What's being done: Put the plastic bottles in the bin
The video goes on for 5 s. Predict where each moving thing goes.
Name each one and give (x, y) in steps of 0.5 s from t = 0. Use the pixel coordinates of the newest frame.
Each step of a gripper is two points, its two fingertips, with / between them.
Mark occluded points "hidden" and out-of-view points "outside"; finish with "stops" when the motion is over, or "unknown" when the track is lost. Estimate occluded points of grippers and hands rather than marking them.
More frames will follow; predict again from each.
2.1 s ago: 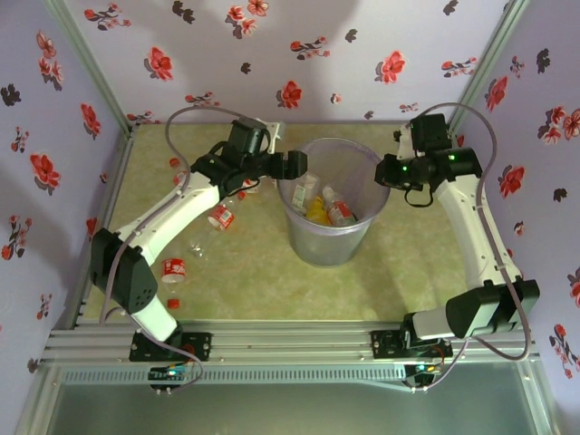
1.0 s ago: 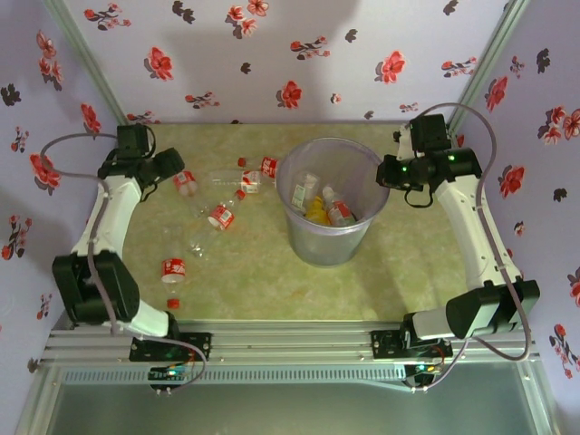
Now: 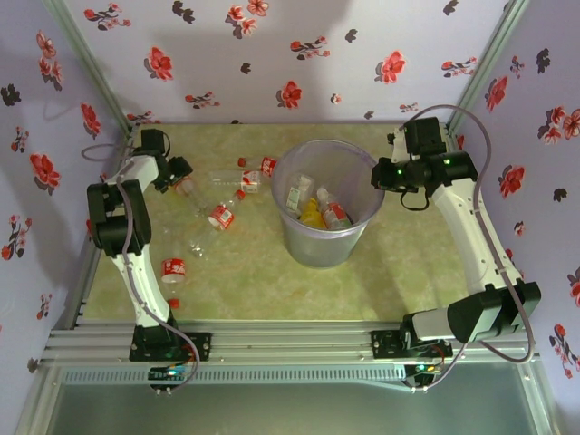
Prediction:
clear cola bottle with red cap: (190, 191) (189, 189) (202, 161) (219, 137) (247, 145) (249, 138) (300, 125) (324, 158) (323, 183) (322, 192) (317, 193)
robot's left gripper: (171, 184)/(186, 173) (173, 181)/(185, 171) (164, 151)/(175, 141) (208, 121)/(218, 115) (237, 128)/(245, 122) (240, 121)/(248, 115) (213, 117)/(228, 107) (214, 126)/(236, 120) (247, 136)/(271, 140) (254, 147)/(278, 156) (254, 156)/(274, 164)
robot's right gripper: (374, 179)/(377, 179) (367, 174)/(389, 178) (366, 151)/(392, 151) (270, 160)/(295, 151) (236, 163)/(259, 156) (239, 159)/(250, 157) (287, 136)/(298, 135) (315, 183)/(327, 181) (320, 207)/(331, 202) (321, 202)/(340, 191) (314, 188)/(327, 183)

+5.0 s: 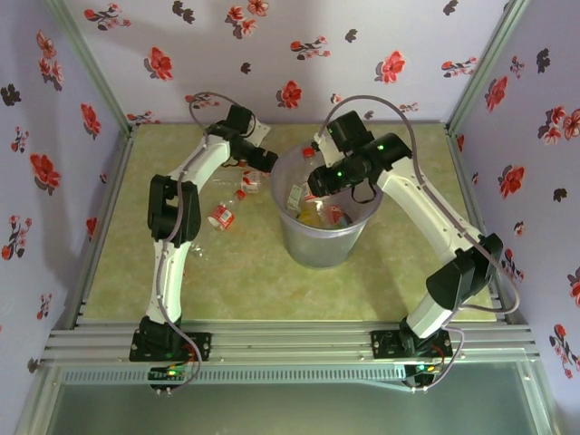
clear cola bottle with red cap: (274, 168) (274, 167) (274, 168) (274, 167) (274, 165) (274, 161) (273, 157) (264, 147) (240, 133) (231, 130) (252, 145)
clear cola bottle with red cap: (215, 225) (215, 225) (215, 225) (216, 225) (218, 227) (220, 230) stops
robot's left gripper: (254, 157)/(274, 165) (251, 164)/(267, 171) (252, 140)/(274, 155) (268, 159)/(285, 175) (260, 166)/(275, 180) (258, 168)/(270, 180) (257, 167)/(267, 176) (250, 152)/(261, 161) (214, 141)/(229, 146) (222, 155)/(238, 158) (239, 168)/(254, 170)
robot's right gripper: (314, 189)/(327, 184) (322, 190)/(338, 184) (330, 189)/(349, 184) (334, 195)/(352, 191) (333, 195)/(352, 190) (332, 192)/(352, 188) (341, 178)/(365, 175) (349, 175)/(373, 172) (339, 159)/(363, 159) (264, 136)/(293, 134) (236, 124)/(260, 124)

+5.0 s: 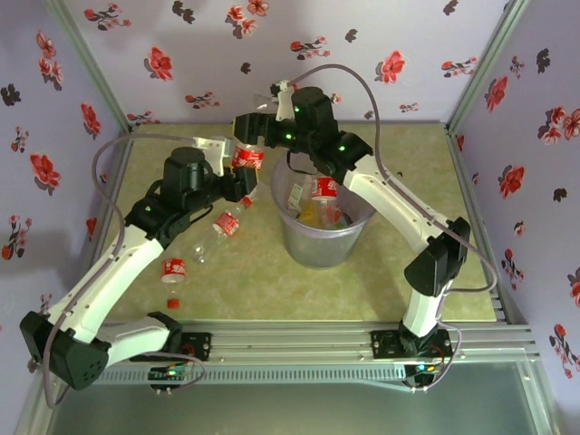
clear cola bottle with red cap: (252, 145) (265, 145) (297, 146) (321, 153) (311, 183) (302, 190) (298, 203) (298, 202) stops
robot's left gripper: (239, 168)/(254, 170) (238, 168)/(259, 171) (213, 168)/(246, 169) (200, 193)/(231, 188) (197, 207)/(228, 201) (199, 208)/(230, 203) (197, 207)/(228, 201) (197, 209)/(228, 204) (205, 204)/(236, 209) (208, 229)/(235, 233) (213, 231)/(230, 233)
robot's right gripper: (236, 124)/(260, 124) (240, 123)/(253, 123) (284, 98)/(297, 98) (312, 131)/(325, 131) (301, 168)/(315, 169) (300, 166)/(324, 167) (294, 172)/(307, 170) (294, 169)/(315, 165) (331, 163)/(362, 162) (354, 179)/(386, 181) (348, 175)/(376, 178)

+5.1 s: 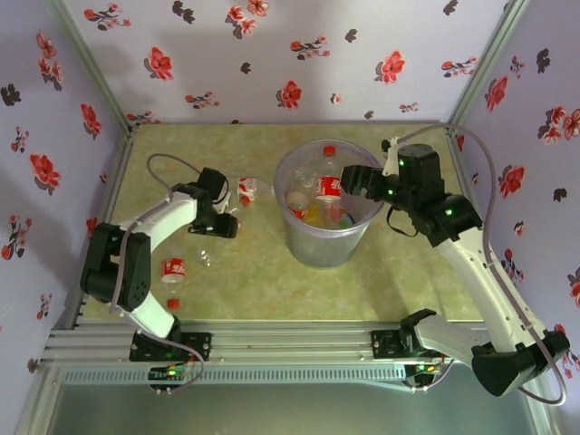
clear cola bottle with red cap: (328, 192) (328, 192) (328, 192) (328, 192) (328, 192) (328, 192) (328, 192) (329, 194) (331, 197) (328, 210) (329, 210)
clear cola bottle with red cap: (299, 198) (299, 198) (299, 198) (299, 198) (299, 198) (299, 198) (299, 198) (299, 199) (299, 201) (295, 214) (295, 214)
clear cola bottle with red cap: (223, 233) (216, 203) (216, 183) (219, 176) (240, 164) (269, 149) (298, 134) (309, 155) (315, 190) (302, 206) (300, 211)
grey bin with plastic liner: (328, 202) (328, 202) (328, 202) (328, 202) (328, 202) (328, 202) (328, 202) (328, 204) (329, 206) (325, 218) (324, 218)
robot's left gripper: (214, 231)/(231, 233) (207, 205)/(223, 207) (204, 182)/(222, 182) (210, 181)/(226, 181) (210, 181)/(228, 181) (197, 177)/(229, 177) (188, 189)/(220, 182) (256, 167)/(274, 165) (280, 173)/(290, 171) (283, 171)/(290, 170) (284, 170)/(288, 169)
robot's right gripper: (346, 173)/(374, 177) (306, 161)/(332, 160) (231, 147)/(258, 143) (209, 148)/(234, 146) (213, 148)/(226, 148) (232, 127)/(246, 129) (300, 81)/(315, 83) (325, 132)/(341, 131) (313, 160)/(327, 160) (295, 179)/(309, 176) (290, 191)/(301, 182)

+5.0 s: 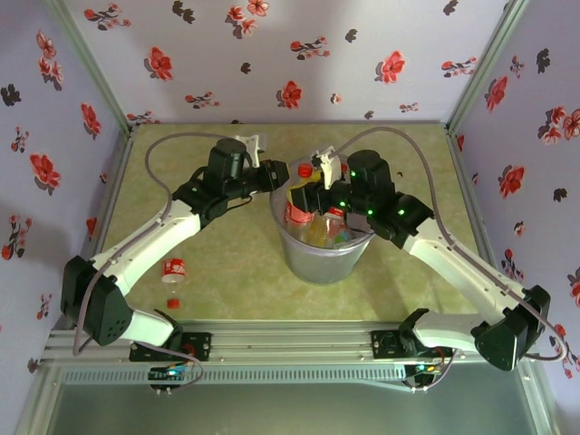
clear cola bottle with red cap: (329, 210) (329, 209) (330, 208) (330, 208) (330, 208) (330, 208) (329, 205) (328, 199) (326, 192) stops
clear cola bottle with red cap: (295, 214) (296, 212) (296, 210) (296, 210) (296, 210) (296, 210) (296, 208) (295, 202) (294, 195) stops
clear cola bottle with red cap: (300, 211) (303, 205) (304, 200) (301, 198) (301, 198) (299, 201) (301, 203) (304, 199) (303, 191) stops
grey bin with plastic liner: (324, 218) (326, 217) (327, 216) (327, 216) (327, 216) (328, 216) (328, 213) (327, 208) (325, 203) stops
robot's left gripper: (284, 170)/(288, 169) (283, 169)/(286, 169) (284, 169)/(286, 169) (284, 169)/(286, 169) (284, 169)/(286, 168) (285, 168)/(287, 168) (285, 168)/(287, 167) (282, 165)/(284, 164) (272, 154)/(281, 152) (222, 155)/(253, 149) (142, 249)/(175, 231)
robot's right gripper: (289, 191)/(301, 182) (299, 184)/(318, 169) (310, 135)/(322, 130) (306, 146)/(316, 143) (301, 147)/(314, 143) (300, 151)/(310, 147) (309, 165)/(318, 162) (314, 160)/(331, 157) (321, 142)/(344, 139) (337, 147)/(361, 146) (349, 154)/(376, 157)

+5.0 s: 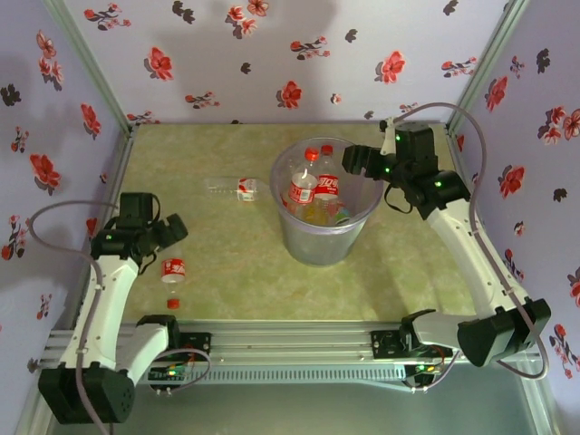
clear cola bottle with red cap: (173, 265) (173, 265) (176, 260) (189, 221) (244, 148) (325, 135) (350, 150) (351, 165) (352, 181) stops
robot's left gripper: (143, 246)/(176, 228) (150, 264)/(179, 245) (166, 256)/(182, 245) (169, 213)/(180, 205) (232, 114)/(243, 113) (340, 116)/(352, 120) (353, 121)/(364, 125) (349, 130)/(372, 136) (344, 129)/(378, 140) (246, 96)/(284, 96) (200, 175)/(221, 151)
robot's right gripper: (349, 154)/(376, 157) (350, 152)/(378, 156) (353, 154)/(380, 157) (347, 162)/(373, 163) (340, 155)/(365, 153) (385, 149)/(409, 158) (378, 165)/(388, 169) (373, 171)/(380, 174) (371, 169)/(381, 173) stops

